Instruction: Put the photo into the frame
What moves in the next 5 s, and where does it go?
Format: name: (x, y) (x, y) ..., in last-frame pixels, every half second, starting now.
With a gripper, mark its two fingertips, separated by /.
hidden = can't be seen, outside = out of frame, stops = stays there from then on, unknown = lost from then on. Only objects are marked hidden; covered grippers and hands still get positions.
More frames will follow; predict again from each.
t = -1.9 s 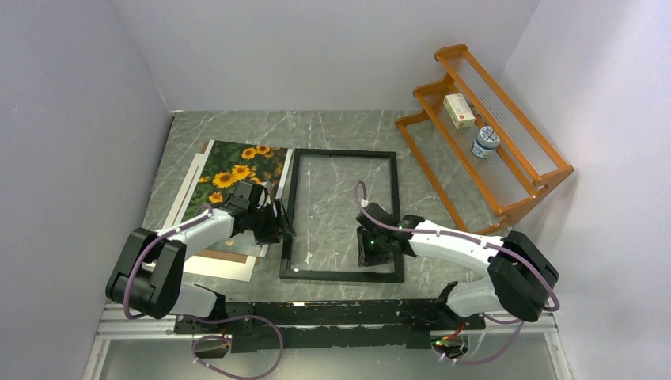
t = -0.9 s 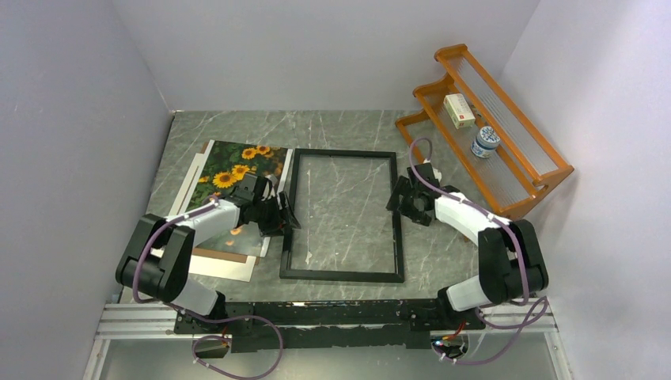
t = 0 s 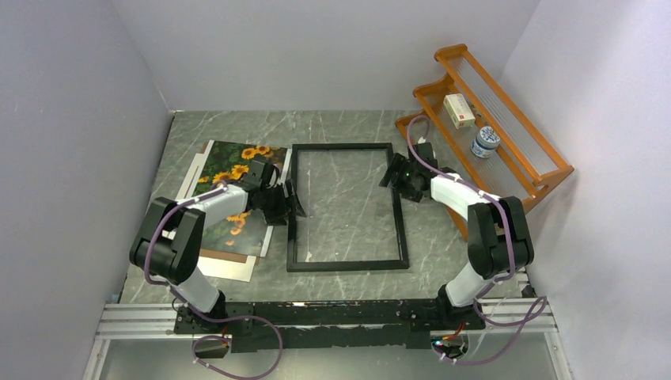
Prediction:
robot's left gripper: (286, 222)/(305, 214) (256, 210)/(280, 202) (231, 214)/(253, 201) (224, 254)/(239, 241) (225, 269)/(230, 264) (229, 266)/(230, 266) (239, 261)/(239, 261) (231, 245)/(232, 245) (232, 261)/(232, 261) stops
robot's right gripper: (381, 184)/(402, 195) (361, 176)/(381, 184) (283, 224)/(299, 229) (252, 252)/(267, 255) (254, 264)/(269, 267) (255, 264)/(270, 266) (255, 264)/(268, 266) (255, 262)/(268, 265) (254, 262)/(268, 265) (249, 260)/(263, 265) (249, 259)/(261, 264)

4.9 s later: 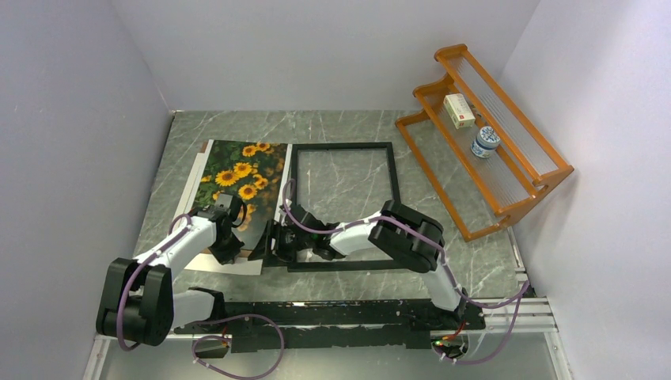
robot's left gripper: (233, 261)/(233, 261) (233, 261)/(233, 261) (227, 252)/(228, 252) (228, 262)/(228, 262) (229, 262)/(229, 262) (229, 262)/(229, 262) (229, 262)/(229, 262) (229, 262)/(229, 262) (230, 244)/(232, 243) (184, 225)/(203, 203) (169, 229)/(187, 207)
robot's right gripper: (249, 259)/(261, 264) (250, 261)/(264, 264) (254, 257)/(267, 260) (252, 257)/(268, 260) (248, 258)/(265, 263) (247, 257)/(262, 262) (246, 259)/(262, 263) (251, 262)/(264, 263) (264, 256)/(265, 256) (268, 249)/(272, 248) (267, 258)/(275, 256)

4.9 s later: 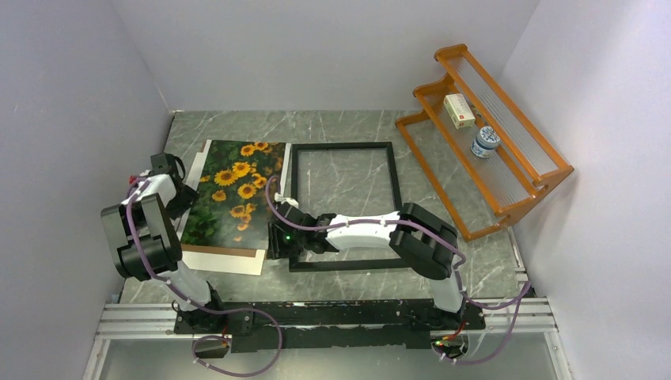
white mat border: (226, 211) (226, 211) (226, 211) (226, 211) (230, 212) (235, 213) (237, 215) stops
robot's left gripper: (171, 229)/(189, 208) (165, 223)/(182, 202) (168, 225)/(180, 202) (170, 226)/(182, 204) (172, 225)/(183, 204) (188, 218)/(197, 199) (189, 233)/(201, 210) (181, 226)/(196, 202) (183, 234)/(199, 211) (218, 246)/(230, 225) (207, 241)/(221, 221)
robot's right gripper: (268, 257)/(276, 255) (265, 261)/(278, 259) (254, 263)/(270, 264) (249, 263)/(263, 265) (252, 256)/(268, 254) (255, 272)/(270, 250) (267, 272)/(274, 247) (279, 272)/(292, 249) (284, 266)/(301, 247) (278, 256)/(296, 244) (263, 270)/(272, 248)

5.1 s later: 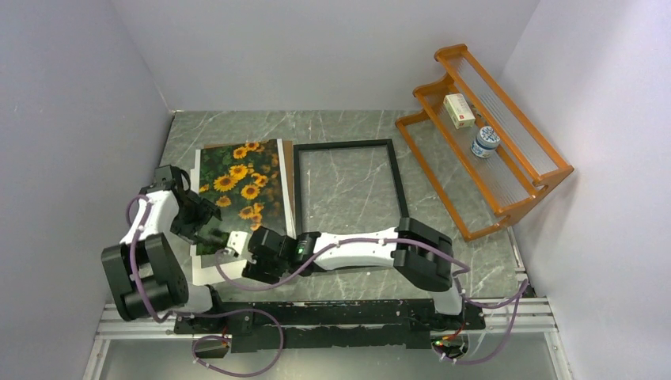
white mat border: (239, 219) (239, 218) (235, 204) stops
robot's left gripper: (205, 240)/(218, 220) (190, 214)/(202, 195) (187, 210)/(201, 191) (189, 207)/(205, 189) (201, 232)/(216, 213) (200, 235)/(212, 219) (204, 241)/(211, 231) (209, 243)/(215, 234) (210, 244)/(217, 234) (216, 246)/(222, 237) (219, 246)/(225, 237)
robot's right gripper: (264, 273)/(271, 250) (275, 271)/(274, 249) (258, 258)/(257, 241) (251, 251)/(265, 231) (277, 233)/(298, 234) (268, 237)/(285, 239) (269, 240)/(287, 243) (270, 246)/(287, 249) (267, 245)/(286, 250) (256, 248)/(272, 253) (243, 246)/(264, 251)

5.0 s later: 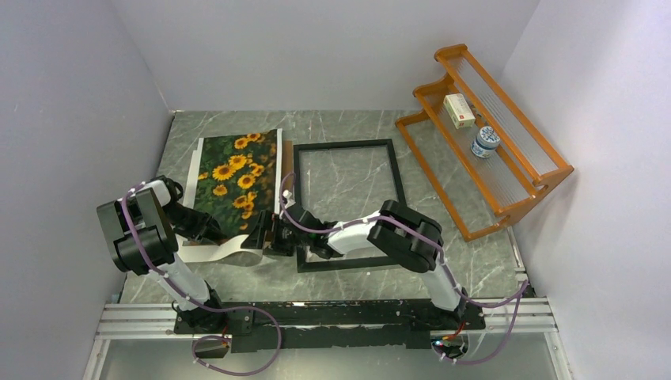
sunflower photo: (236, 185) (227, 185) (216, 188) (215, 190) (215, 190) (215, 190) (213, 191) (212, 193) (212, 193) (214, 194) (208, 202)
white mat border: (232, 199) (222, 199) (213, 204) (212, 205) (212, 205) (213, 205) (213, 204) (215, 205) (216, 205) (218, 205) (208, 198)
robot's left gripper: (219, 246)/(225, 237) (220, 246)/(225, 237) (224, 246)/(229, 237) (225, 246)/(231, 238) (228, 245)/(234, 237) (229, 245)/(234, 237) (229, 245)/(235, 237) (229, 245)/(235, 237) (229, 244)/(235, 236) (219, 235)/(227, 225) (174, 185)/(191, 168)
robot's right gripper: (242, 245)/(263, 251) (243, 241)/(264, 243) (246, 235)/(267, 236) (244, 236)/(266, 240) (244, 237)/(266, 240) (248, 250)/(269, 237) (257, 240)/(279, 225) (259, 239)/(278, 218) (258, 239)/(263, 223) (257, 236)/(257, 236) (249, 225)/(249, 225)

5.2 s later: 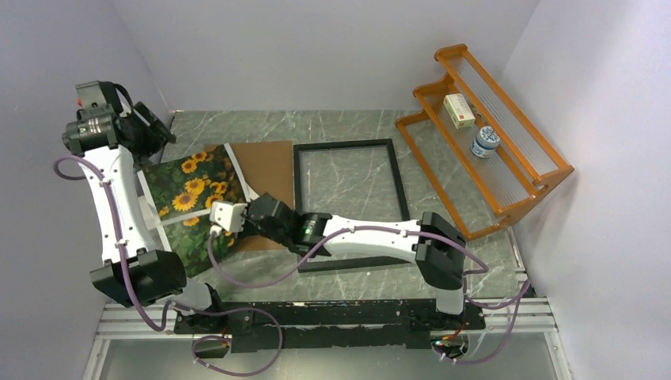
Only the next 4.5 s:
sunflower photo: (200, 210) (215, 205) (228, 194) (240, 178) (244, 175) (243, 200) (243, 215) (243, 231) (243, 237) (243, 237)
white mat border: (196, 192) (205, 180) (221, 153) (237, 124) (235, 75) (230, 40) (277, 93) (324, 146) (345, 174) (345, 187)
robot's left gripper: (152, 161)/(173, 141) (142, 140)/(166, 119) (125, 128)/(152, 104) (108, 121)/(137, 94) (122, 132)/(149, 106) (130, 145)/(156, 119) (160, 156)/(182, 132) (210, 185)/(222, 159) (230, 187)/(244, 164) (230, 187)/(244, 164)
robot's right gripper: (244, 207)/(244, 207) (259, 182)/(259, 182) (265, 129)/(265, 129) (275, 98)/(275, 98) (279, 79)/(280, 79) (285, 59)/(285, 59) (336, 100)/(336, 100) (354, 171)/(354, 171) (374, 200)/(374, 200) (375, 225)/(375, 224)

